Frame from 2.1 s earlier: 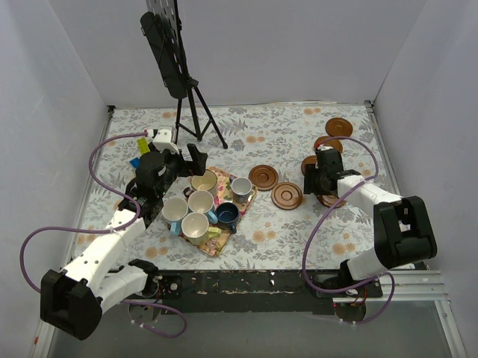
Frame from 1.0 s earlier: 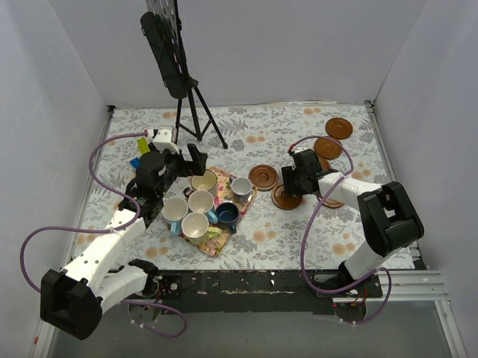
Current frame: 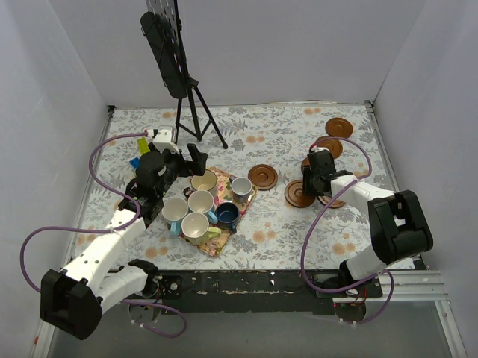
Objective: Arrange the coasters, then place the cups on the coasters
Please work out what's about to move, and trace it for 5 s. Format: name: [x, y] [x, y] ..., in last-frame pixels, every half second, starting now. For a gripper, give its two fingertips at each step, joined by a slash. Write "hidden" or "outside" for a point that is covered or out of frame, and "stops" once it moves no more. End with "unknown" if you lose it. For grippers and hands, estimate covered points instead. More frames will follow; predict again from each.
brown wooden coaster: [333, 195] [336, 195] [336, 195] [337, 195] [338, 195] [339, 195] [339, 195] [339, 195] [340, 195] [341, 197] [341, 209]
robot's right gripper: [307, 191]/[316, 191] [310, 190]/[319, 190] [311, 190]/[320, 190] [312, 189]/[321, 189] [310, 188]/[323, 189] [312, 171]/[328, 172] [329, 183]/[343, 186] [326, 188]/[337, 190] [325, 188]/[336, 190] [327, 190]/[336, 191] [327, 204]/[336, 206]

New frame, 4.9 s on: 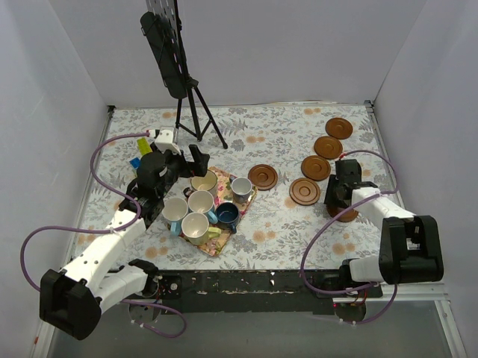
brown wooden coaster: [342, 208] [335, 218] [323, 223] [306, 227] [296, 228] [294, 227] [291, 223] [291, 220] [292, 218] stops
robot's right gripper: [328, 202]/[337, 204] [320, 212]/[328, 214] [307, 218]/[316, 219] [290, 226]/[299, 226] [278, 226]/[287, 225] [277, 224]/[286, 224] [276, 219]/[285, 219] [276, 216]/[285, 216] [278, 213]/[287, 213] stops

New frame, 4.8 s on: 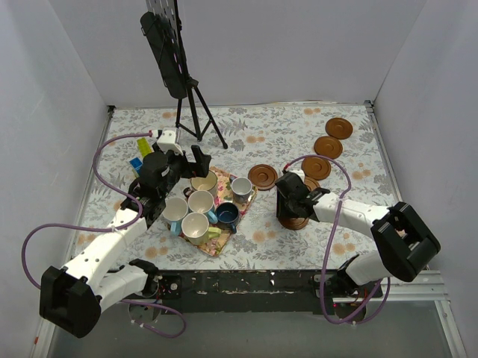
robot's right gripper: [279, 212]/[288, 212] [280, 212]/[288, 212] [281, 214]/[290, 213] [280, 215]/[290, 214] [268, 194]/[283, 192] [264, 170]/[280, 165] [265, 176]/[280, 171] [270, 176]/[281, 172] [267, 175]/[278, 171] [265, 174]/[275, 170] [262, 175]/[274, 172]

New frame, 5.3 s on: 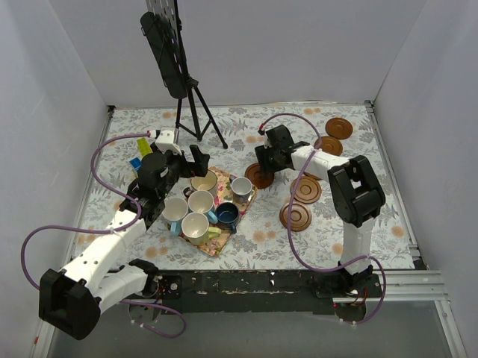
brown wooden coaster: [259, 175] [260, 176] [267, 178] [272, 184] [270, 187] [259, 192] [256, 200] [260, 221] [263, 229] stops
floral tray: [214, 210] [214, 210] [214, 210] [214, 210] [214, 210] [204, 211] stops
cream mug with dark rim: [204, 183] [204, 183] [204, 183] [204, 183] [204, 183] [191, 185] stops
small grey mug: [241, 189] [241, 189] [241, 189] [241, 189] [241, 189] [229, 186] stops
robot's right gripper: [261, 172]/[273, 168] [263, 171]/[273, 168] [273, 174]/[282, 171] [277, 182]/[286, 179] [275, 184]/[283, 182] [263, 189]/[271, 186] [261, 196]/[269, 193] [265, 216]/[273, 212] [263, 224]/[275, 217] [247, 227]/[259, 219] [247, 235]/[259, 228]

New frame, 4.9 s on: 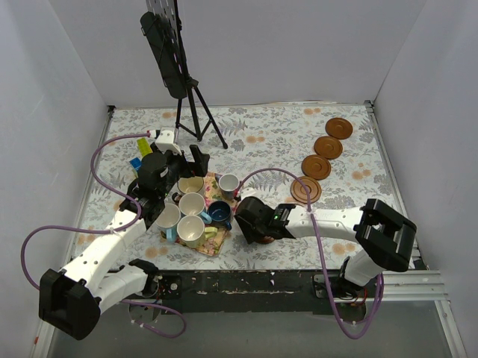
brown wooden coaster: [263, 229] [263, 229] [267, 232] [272, 243] [278, 248] [281, 250] [281, 250] [282, 249] [284, 247] stops
robot's right gripper: [247, 235]/[258, 228] [249, 234]/[259, 228] [253, 237]/[262, 233] [258, 250]/[266, 245] [263, 253]/[272, 249] [266, 254]/[275, 251] [266, 253]/[275, 250] [266, 251]/[275, 248] [268, 248]/[277, 245] [269, 247]/[278, 244] [269, 247]/[282, 243]

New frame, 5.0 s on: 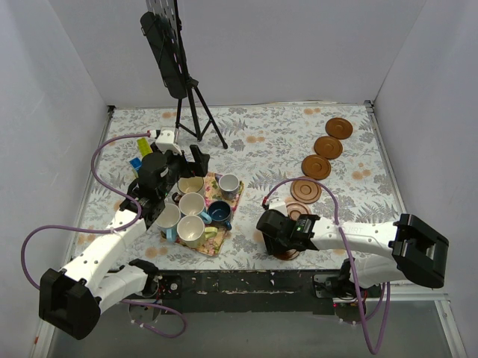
robot's left gripper: [183, 152]/[209, 155] [183, 153]/[209, 155] [183, 153]/[209, 155] [184, 154]/[210, 156] [167, 172]/[190, 166] [138, 197]/[160, 184] [138, 217]/[155, 204] [143, 222]/[159, 209] [151, 222]/[161, 214] [155, 221]/[158, 218] [154, 222]/[156, 221]
robot's right gripper: [269, 247]/[282, 243] [259, 218]/[276, 212] [308, 190]/[324, 191] [303, 180]/[316, 180] [287, 185]/[299, 183] [285, 188]/[297, 186] [288, 191]/[300, 189] stops

